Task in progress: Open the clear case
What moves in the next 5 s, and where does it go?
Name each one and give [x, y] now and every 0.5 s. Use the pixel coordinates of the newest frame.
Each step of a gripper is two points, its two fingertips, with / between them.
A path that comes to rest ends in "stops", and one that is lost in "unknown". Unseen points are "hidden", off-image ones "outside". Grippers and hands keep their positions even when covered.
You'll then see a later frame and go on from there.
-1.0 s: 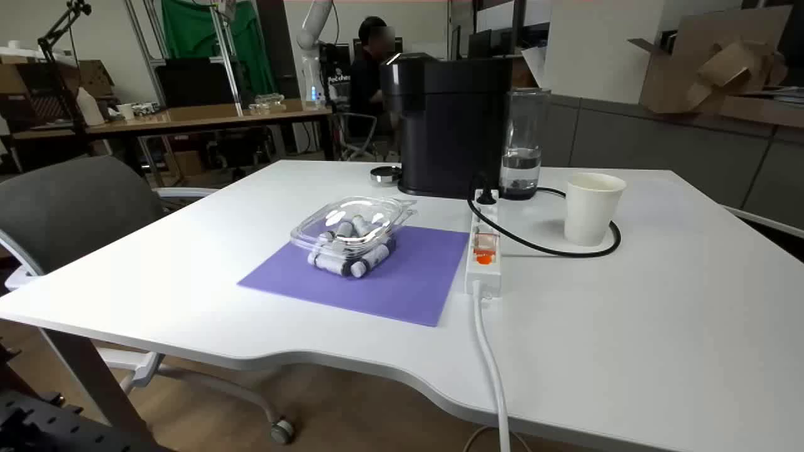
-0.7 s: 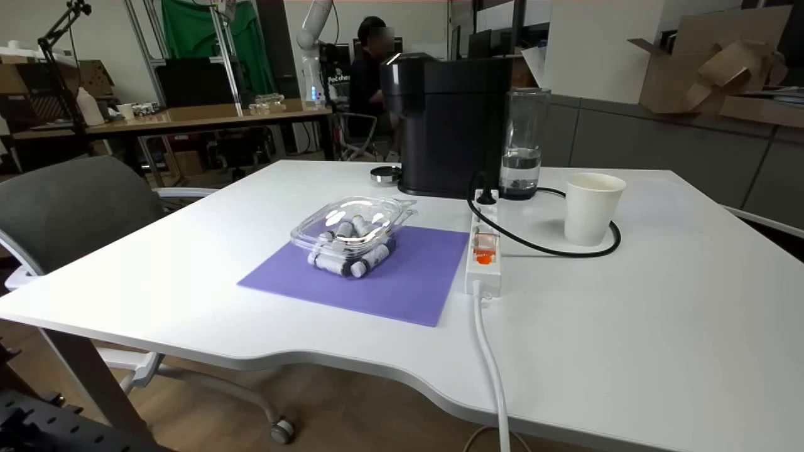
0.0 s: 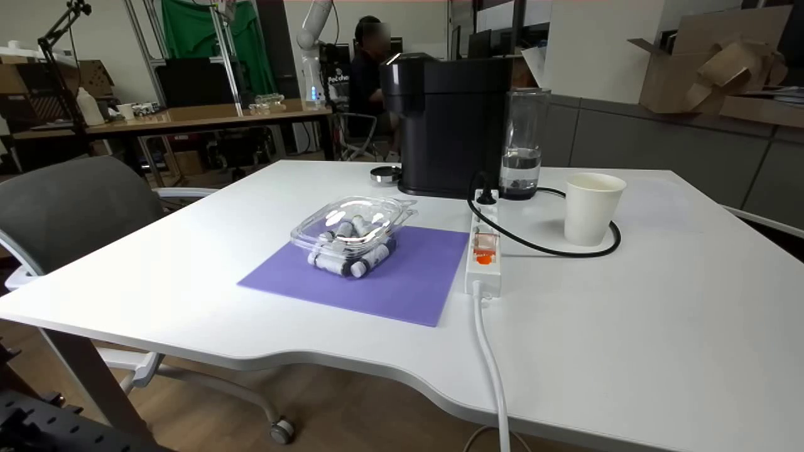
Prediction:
black robot gripper: outside outside [344, 35]/[422, 31] [355, 62]/[428, 61] [363, 102]/[432, 101] [371, 146]/[434, 145] [378, 189]/[437, 189] [380, 199]/[434, 201] [381, 204]/[431, 207] [369, 202]/[418, 212] [364, 201]/[413, 209]

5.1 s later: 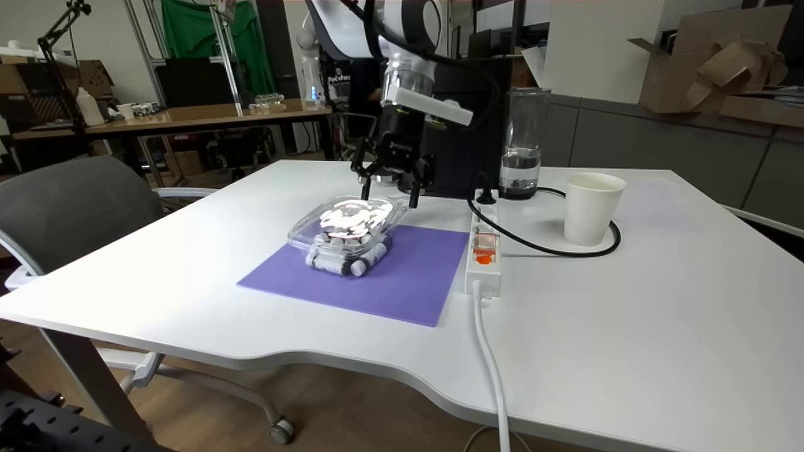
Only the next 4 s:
clear plastic case: [348, 234] [347, 232] [345, 231] [336, 222] [327, 212] [320, 210] [319, 216] [322, 226] [324, 236]
black robot gripper: [363, 201]/[412, 208] [357, 190]/[405, 198] [344, 177]/[392, 185] [317, 162]/[367, 172] [290, 147]/[343, 159] [267, 145]/[322, 151] [271, 138]/[328, 141] [289, 129]/[346, 129] [308, 119]/[364, 118]

